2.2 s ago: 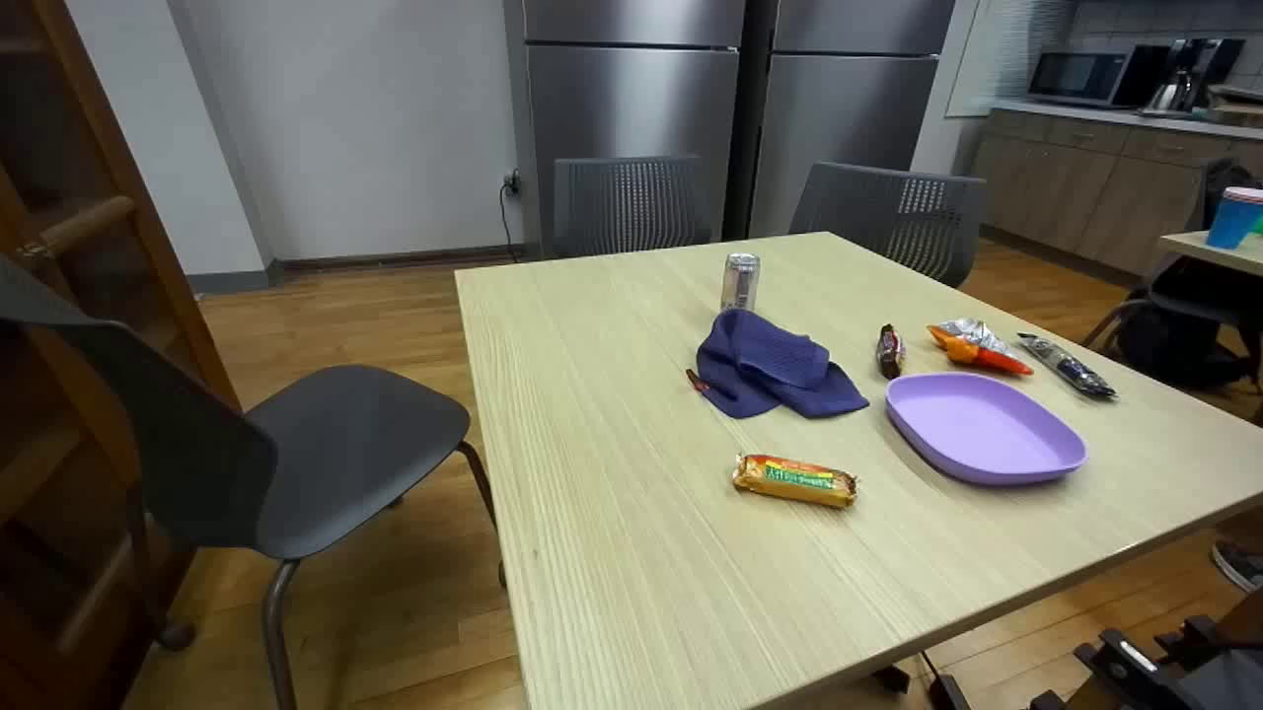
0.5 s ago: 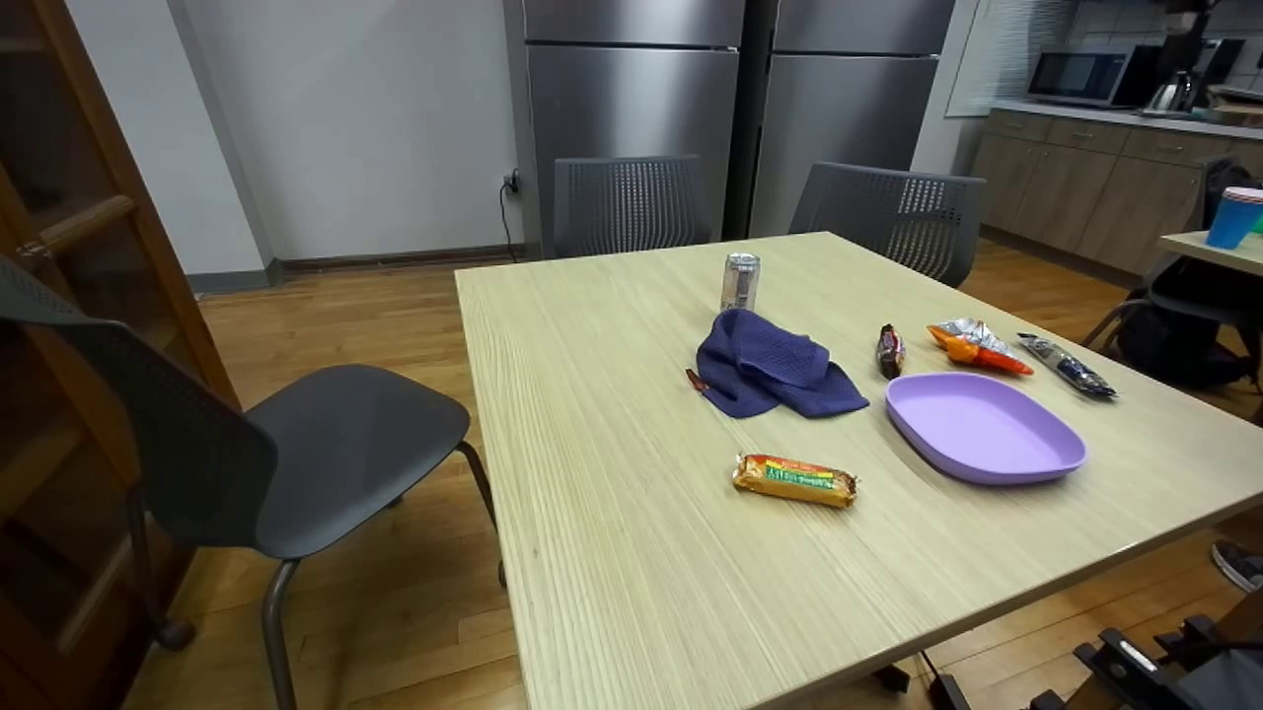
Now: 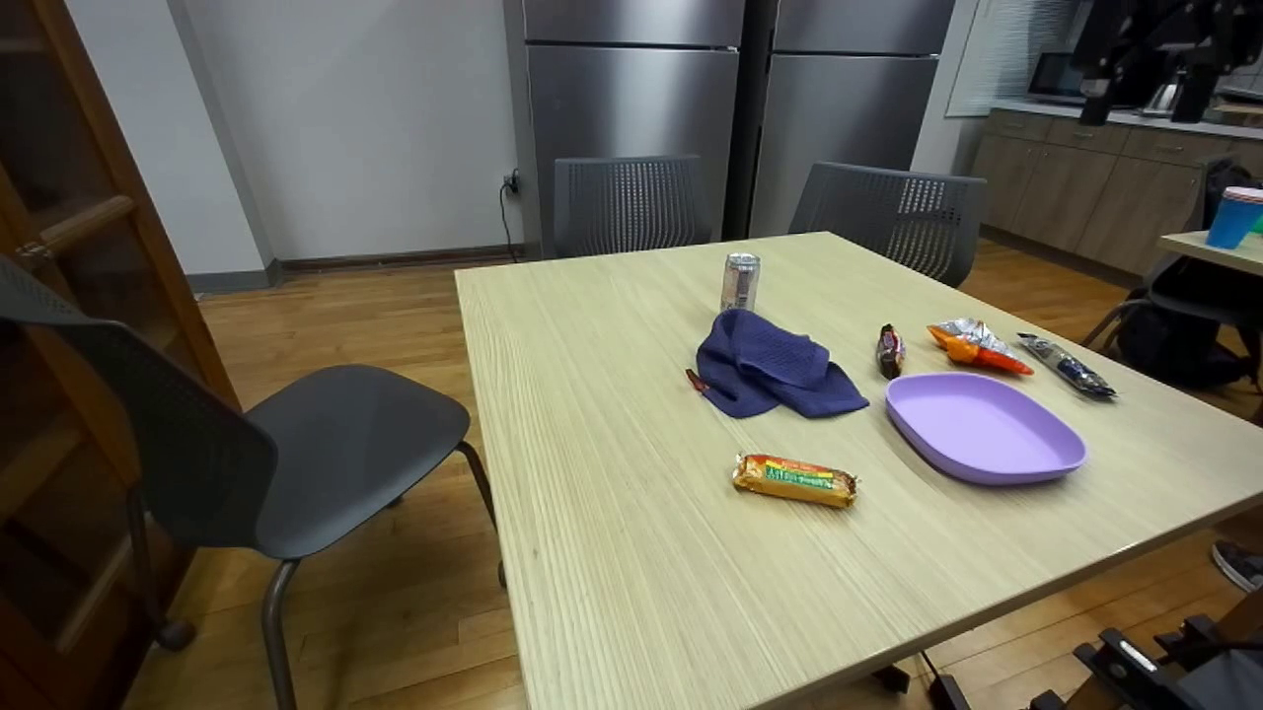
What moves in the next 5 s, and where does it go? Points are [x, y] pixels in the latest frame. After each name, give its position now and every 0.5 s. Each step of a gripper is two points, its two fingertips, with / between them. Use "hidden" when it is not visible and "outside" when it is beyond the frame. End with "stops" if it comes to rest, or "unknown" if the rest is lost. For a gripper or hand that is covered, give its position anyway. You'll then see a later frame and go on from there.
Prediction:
gripper: [1176, 122]/[1095, 127] [1107, 158]/[1030, 159] [1053, 195]/[976, 195] [1022, 243]/[944, 242] [1005, 272]/[927, 270] [1006, 274]/[928, 273] [1003, 288]/[926, 286] [989, 304]/[915, 297] [980, 308]/[907, 299] [961, 326]/[891, 315] [941, 346]/[875, 333]

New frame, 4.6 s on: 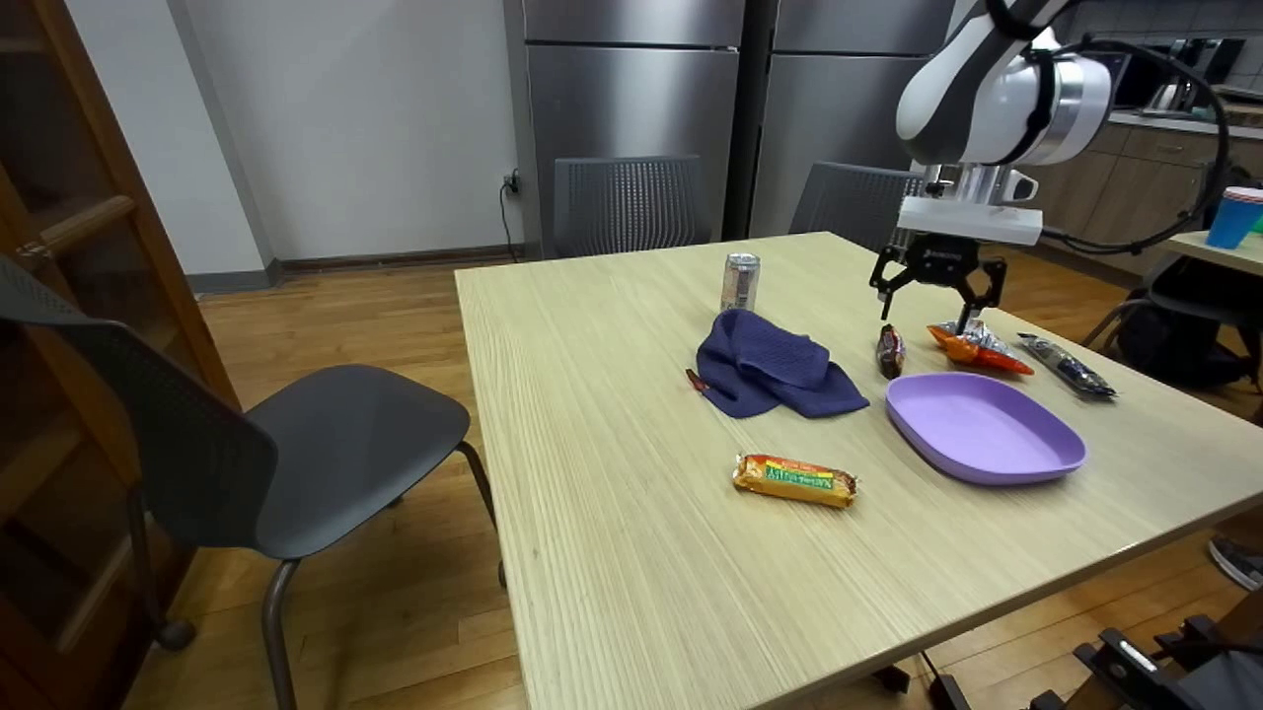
dark brown candy bar: [890, 351] [890, 351] [890, 351] [886, 348] [882, 345] [880, 342] [881, 323] [900, 336] [923, 354] [952, 388] [960, 415]
gripper: [957, 331]/[888, 319] [937, 348]/[872, 335] [923, 355]/[861, 340] [910, 359]/[861, 345] [890, 353]/[876, 349] [885, 350]/[876, 347] [882, 329]/[873, 327] [897, 331]/[887, 330] [920, 359]/[910, 358] [951, 390]/[940, 391] [956, 416]/[946, 418]

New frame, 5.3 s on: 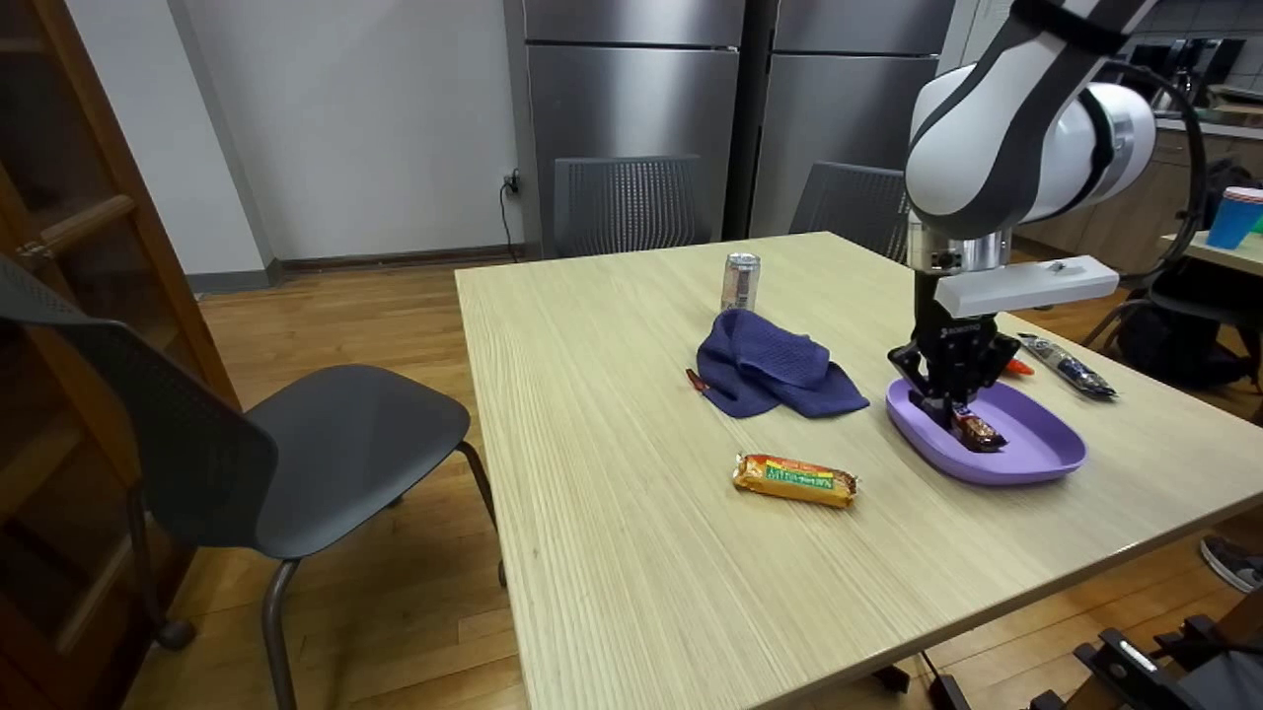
gripper: [955, 422]/[944, 424] [959, 423]/[941, 427] [986, 395]/[927, 407] [1032, 353]/[955, 359] [1061, 336]/[982, 336] [1078, 337]/[1001, 339] [1093, 339]/[1020, 342] [1094, 349]/[1025, 351] [1085, 359]/[1022, 358] [1066, 360]/[1021, 359] [1051, 357]/[1030, 357]

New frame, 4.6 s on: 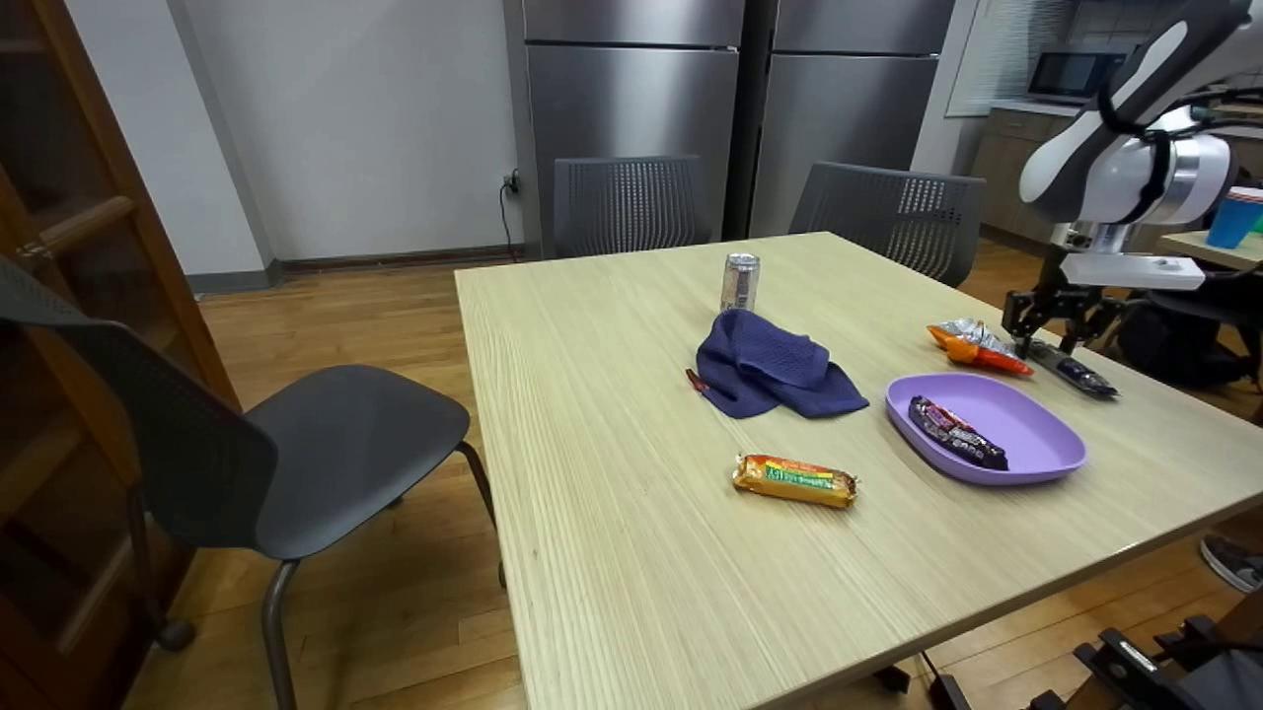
black and silver snack bar: [1068, 367] [1070, 363] [1072, 358] [1072, 349] [1068, 341] [1042, 343] [1005, 352] [999, 371] [1004, 394] [1002, 416] [994, 426]
gripper: [1060, 359]/[1022, 358] [1052, 357]/[1032, 357] [1066, 345]/[1046, 345] [1071, 333]/[1050, 333] [1056, 328]/[1036, 330] [1023, 328]/[1004, 332] [979, 338]/[961, 343] [969, 357]/[952, 363] [974, 377]/[957, 384] [978, 395]/[960, 403] [979, 396]/[960, 404]

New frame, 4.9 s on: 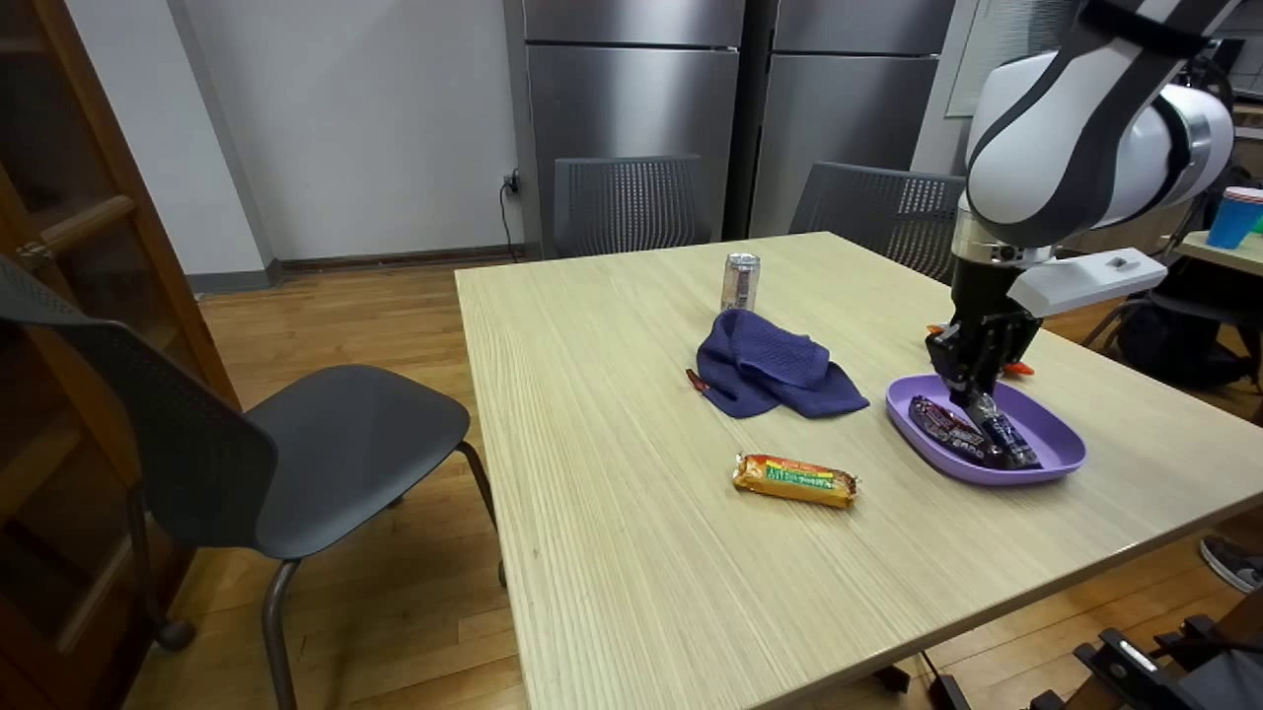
gripper: [979, 396]/[961, 403] [982, 396]/[957, 406] [998, 382]/[945, 403] [979, 370]/[926, 393] [933, 364]/[885, 392] [889, 374]/[846, 407] [845, 386]/[809, 426] [819, 400]/[796, 449] [806, 420]/[794, 477] [806, 439]/[802, 501] [807, 446]/[802, 508]

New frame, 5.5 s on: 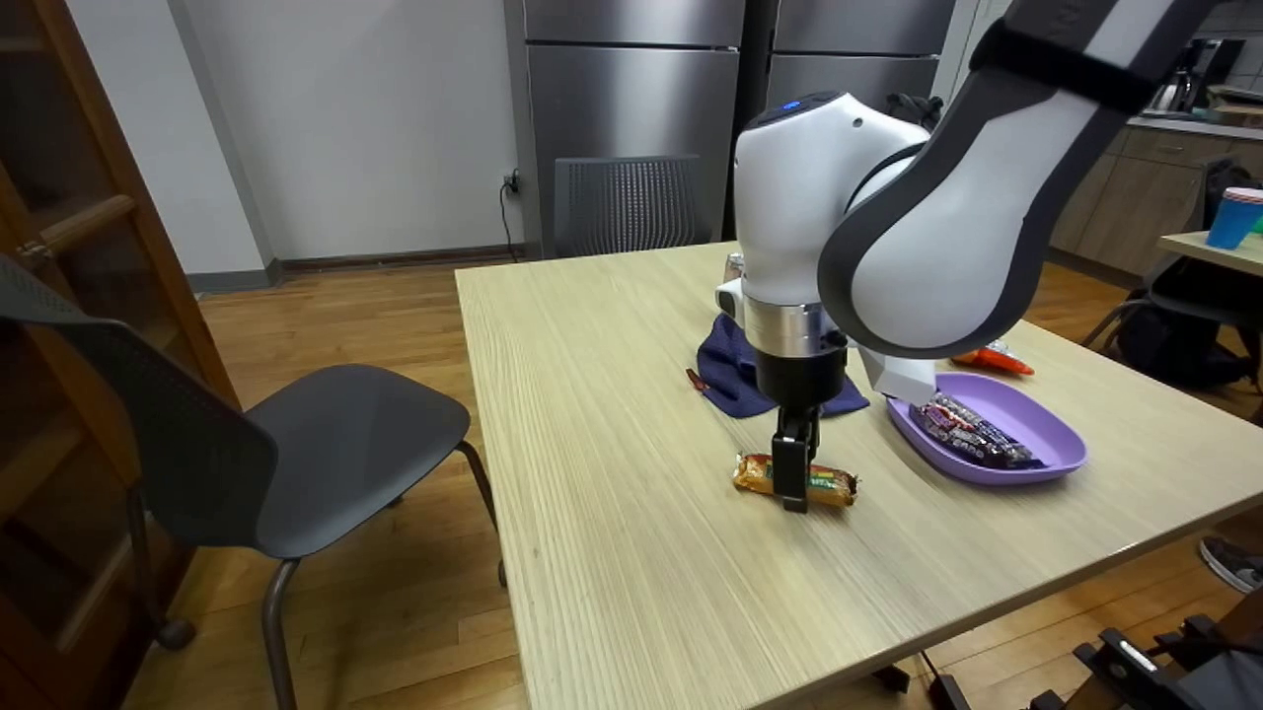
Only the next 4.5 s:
gold and green snack bar: [795, 479] [795, 479] [797, 475] [801, 450] [805, 425] [817, 403] [848, 387] [878, 370] [913, 363] [950, 361]
gripper: [804, 445]/[798, 506] [799, 445]/[792, 504] [793, 466]/[789, 494] [793, 457]/[789, 483] [800, 425]/[790, 446] [811, 394]/[797, 412] [839, 372]/[822, 387] [877, 361]/[857, 373] [917, 355]/[894, 365] [954, 356]/[930, 366]

